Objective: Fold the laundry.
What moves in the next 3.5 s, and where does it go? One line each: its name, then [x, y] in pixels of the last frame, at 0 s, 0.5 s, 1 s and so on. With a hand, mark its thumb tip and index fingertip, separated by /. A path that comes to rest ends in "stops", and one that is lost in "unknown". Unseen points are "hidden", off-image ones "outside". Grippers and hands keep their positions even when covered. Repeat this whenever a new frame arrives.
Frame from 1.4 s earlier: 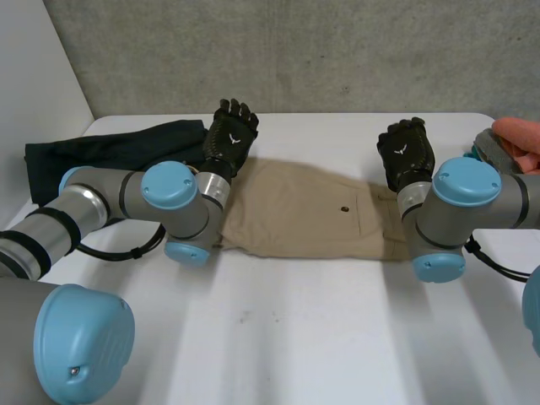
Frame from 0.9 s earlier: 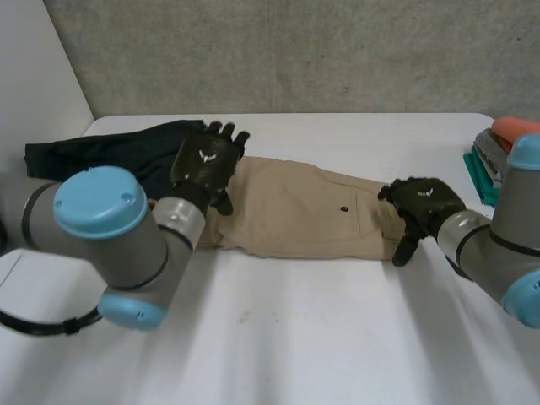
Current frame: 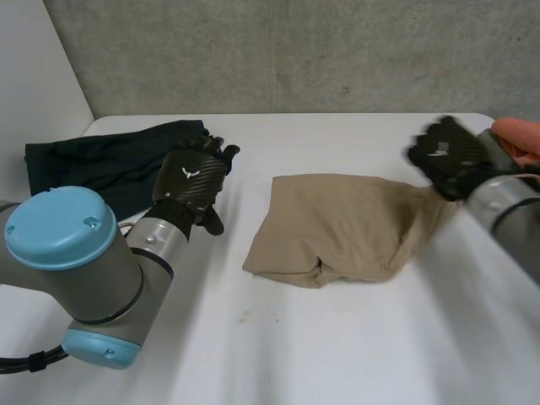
khaki shorts: [344, 226] [353, 227] [361, 228] [353, 226] [327, 231] [315, 235] stops
left robot hand: [218, 232]/[235, 149] [226, 231]/[243, 150] [234, 230]/[251, 150] [223, 225]/[239, 143] [208, 208]/[221, 123] [252, 221]/[271, 148] [275, 232]/[303, 163] [281, 263]/[339, 183]
right robot hand: [439, 194]/[411, 154] [457, 220]/[437, 183] [476, 245]/[463, 212] [433, 234]/[406, 196] [339, 238]/[293, 185] [335, 246]/[305, 185] [370, 231]/[351, 166] [356, 265]/[333, 196]

